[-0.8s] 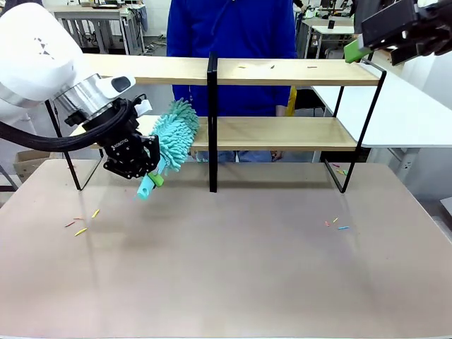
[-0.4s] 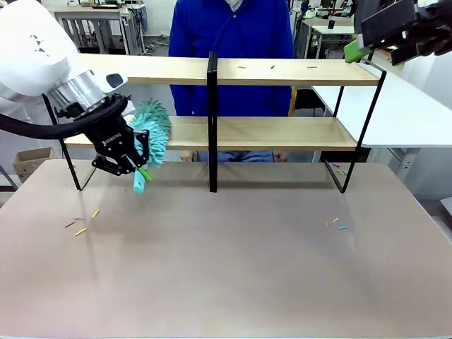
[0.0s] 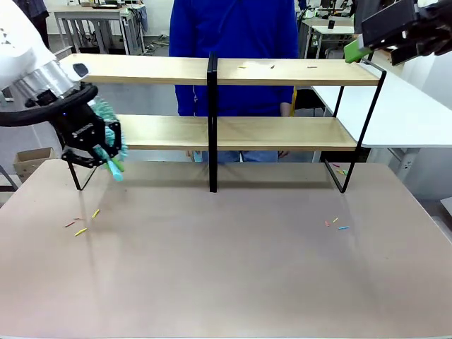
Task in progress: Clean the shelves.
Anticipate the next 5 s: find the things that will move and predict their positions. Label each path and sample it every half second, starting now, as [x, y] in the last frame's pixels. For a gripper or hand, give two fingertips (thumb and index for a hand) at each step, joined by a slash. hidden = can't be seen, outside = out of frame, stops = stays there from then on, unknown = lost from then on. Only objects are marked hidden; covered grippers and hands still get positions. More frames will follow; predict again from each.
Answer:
turquoise fluffy duster: [107, 136] [87, 137] [98, 134] [111, 157] [69, 126] [32, 70] [6, 7] [10, 12] [11, 12] [11, 12] [25, 27]
turquoise fluffy duster: [199, 160] [243, 109] [243, 58] [250, 43] [295, 49] [327, 52] [349, 53] [337, 38] [329, 18] [266, 111] [206, 160]
small yellow scrap: [242, 67] [242, 67] [242, 67] hidden hidden hidden hidden hidden [335, 184] stops
small red scrap: [311, 67] [311, 67] [311, 67] [311, 67] hidden hidden hidden [366, 176] [359, 178] stops
hand on the left: [194, 155]/[191, 161] [213, 98]/[210, 103] [227, 42]/[223, 46] [250, 21]/[244, 27] [285, 27]/[280, 34] [308, 30]/[304, 38] [321, 30]/[319, 38] [305, 30]/[302, 38] [291, 32]/[287, 40] [239, 105]/[234, 109] [206, 150]/[203, 155]
hand on the right: [278, 153]/[280, 158] [284, 133]/[287, 140] [292, 129]/[295, 137] [297, 132]/[299, 140] [298, 133]/[300, 141] [299, 133]/[301, 141] [299, 133]/[301, 141] [298, 133]/[300, 141] [299, 133]/[301, 141] [295, 131]/[297, 139] [282, 144]/[285, 150]
bystander's hand: outside outside [427, 199]/[421, 203] [423, 197]/[417, 200] [424, 192]/[419, 195] stops
robot's left gripper: [121, 171]/[116, 174] [103, 156]/[99, 160] [115, 163]/[110, 167] [87, 197]/[83, 199] outside outside outside outside outside outside outside
robot's right gripper: [392, 60]/[350, 53] [392, 60]/[350, 53] [392, 60]/[350, 53] [392, 60]/[350, 53] [392, 60]/[350, 53] [392, 60]/[350, 53] [392, 60]/[350, 53] [392, 60]/[350, 53] [392, 60]/[350, 53] [392, 60]/[350, 53] [388, 93]/[355, 77]

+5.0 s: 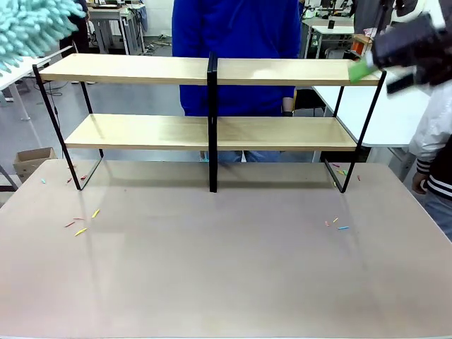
turquoise fluffy duster: [25, 27] [51, 199] [57, 196] [84, 187] [121, 189] [119, 223] [117, 238] stops
turquoise fluffy duster: [206, 160] hidden hidden hidden hidden [217, 161] stops
hand on the left: [206, 150]/[203, 155] [198, 157]/[194, 162] [201, 155]/[198, 160] [202, 153]/[200, 159] outside outside outside outside outside outside outside
hand on the right: [282, 144]/[285, 150] [280, 157]/[284, 162] [280, 151]/[283, 157] [282, 143]/[284, 149] [288, 134]/[290, 142] [291, 133]/[293, 141] stops
robot's left gripper: outside outside outside outside [52, 206]/[53, 203] [32, 220]/[47, 205] [20, 216]/[37, 200] outside/[17, 195] outside/[14, 139] outside outside/[2, 116]
robot's right gripper: [388, 93]/[355, 77] [423, 167]/[413, 126] [374, 186]/[369, 148] [391, 180]/[386, 140] [391, 182]/[385, 142] [391, 182]/[385, 142] [391, 182]/[385, 142] [394, 169]/[391, 126] [405, 132]/[412, 75] [403, 128]/[410, 71] [406, 128]/[413, 71]

